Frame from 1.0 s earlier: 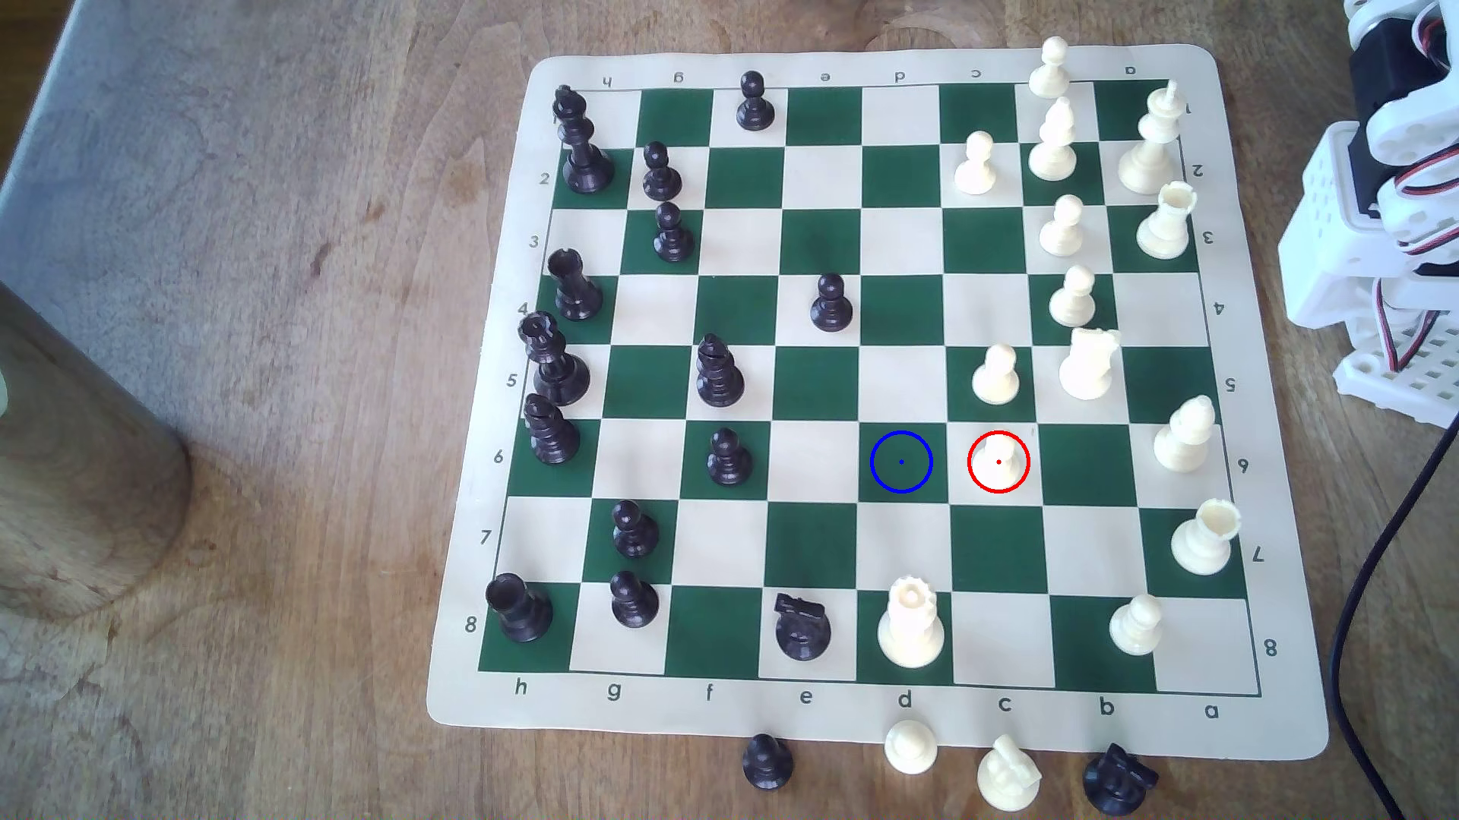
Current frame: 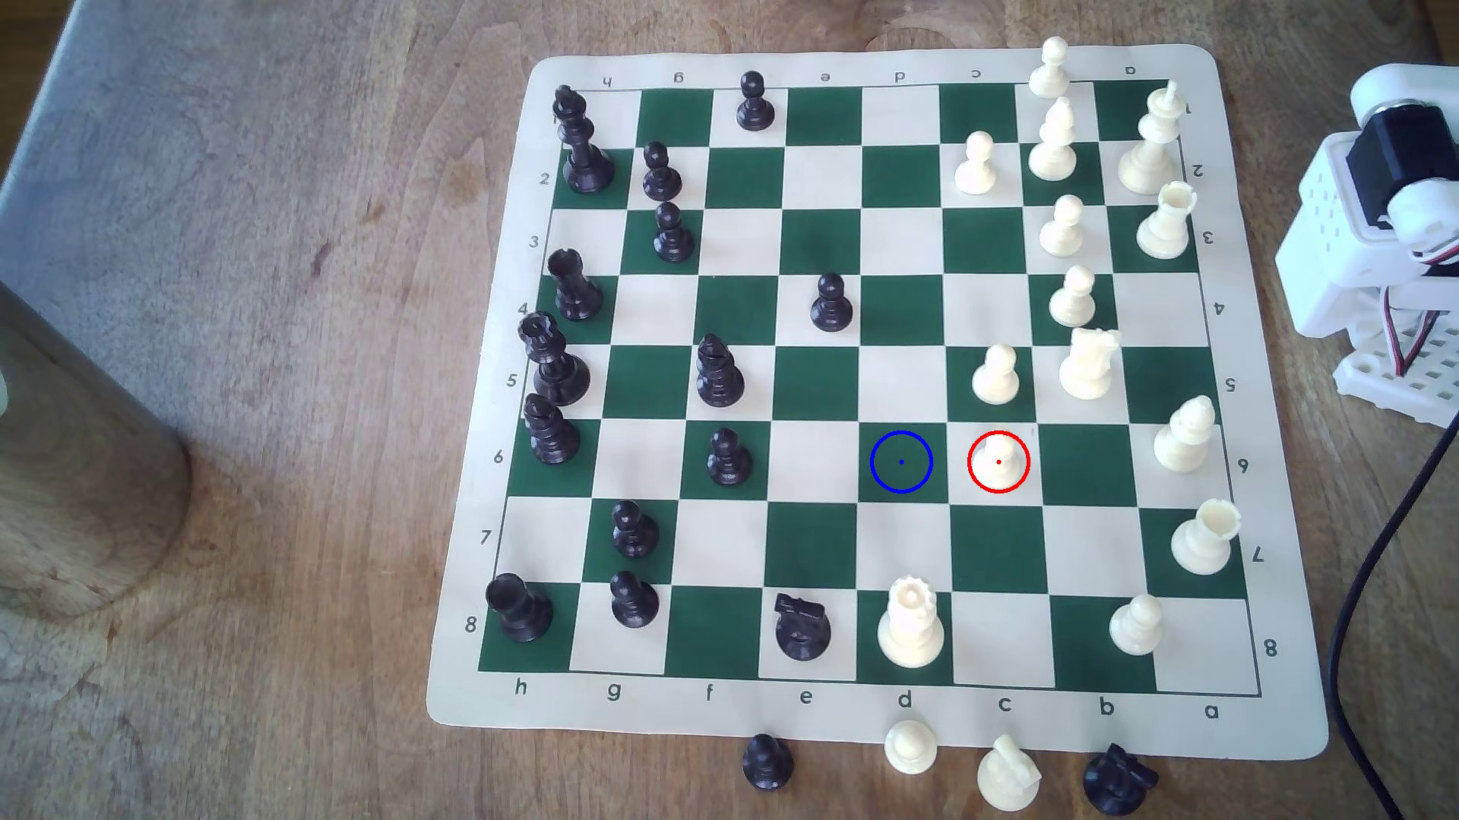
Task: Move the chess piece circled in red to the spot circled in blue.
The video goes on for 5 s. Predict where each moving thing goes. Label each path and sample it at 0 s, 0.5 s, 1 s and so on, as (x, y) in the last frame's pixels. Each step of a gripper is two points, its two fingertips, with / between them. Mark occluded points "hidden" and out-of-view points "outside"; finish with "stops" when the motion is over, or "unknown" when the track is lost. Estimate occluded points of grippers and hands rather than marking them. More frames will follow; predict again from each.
gripper: outside outside (1017, 254)/(1017, 254) (1073, 394)/(1073, 350) (1016, 457)/(1020, 411) (988, 474)/(994, 431) (983, 495)/(989, 454) (1018, 495)/(1022, 449) (1004, 485)/(1007, 443) (988, 478)/(989, 461) (996, 466)/(997, 452)

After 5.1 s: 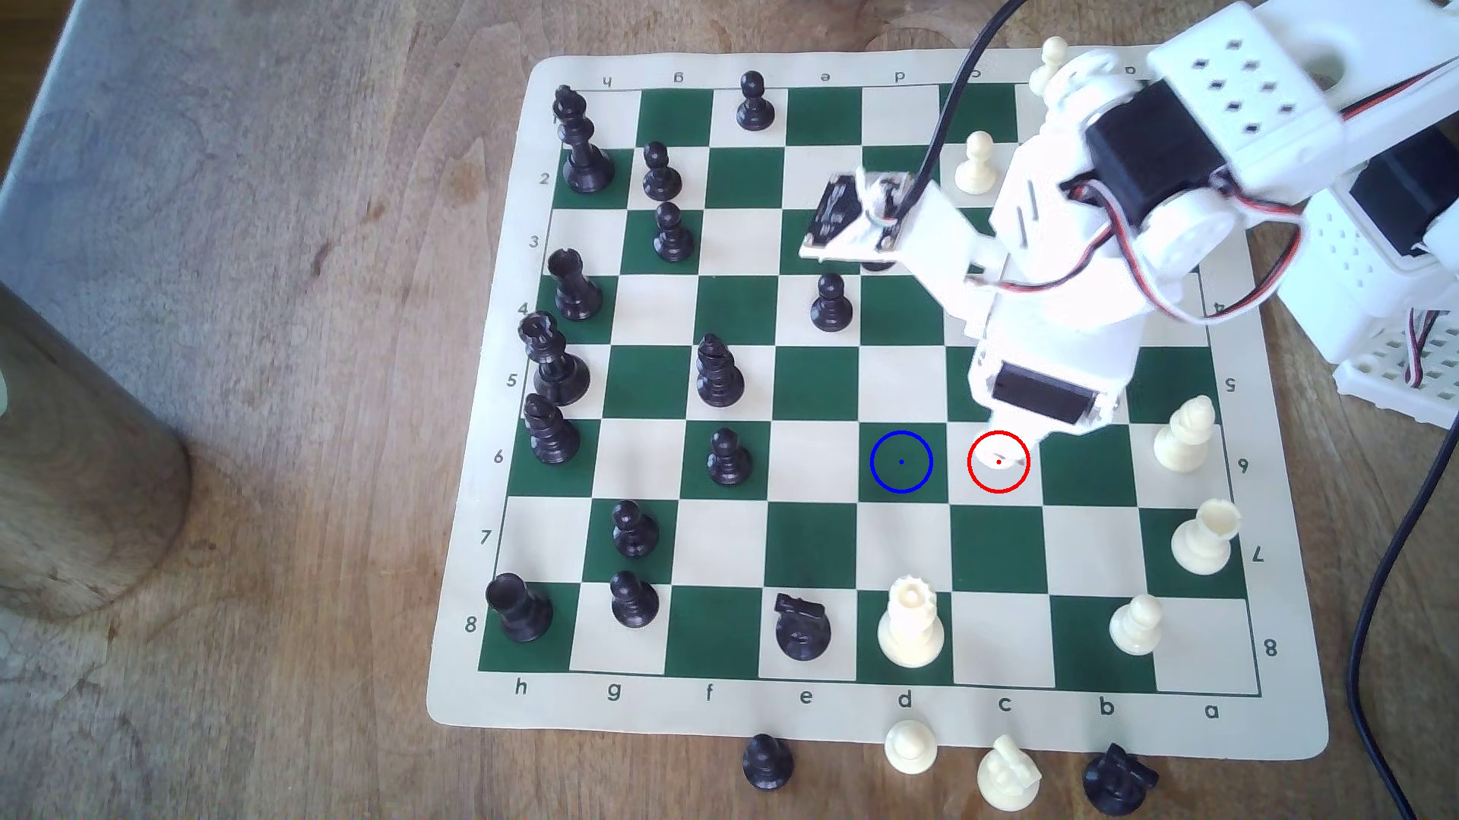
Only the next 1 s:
white pawn: (1001, 444) (905, 433) (903, 449)
gripper: (992, 461)/(993, 447) (897, 446)/(899, 433) (893, 468)/(896, 454)

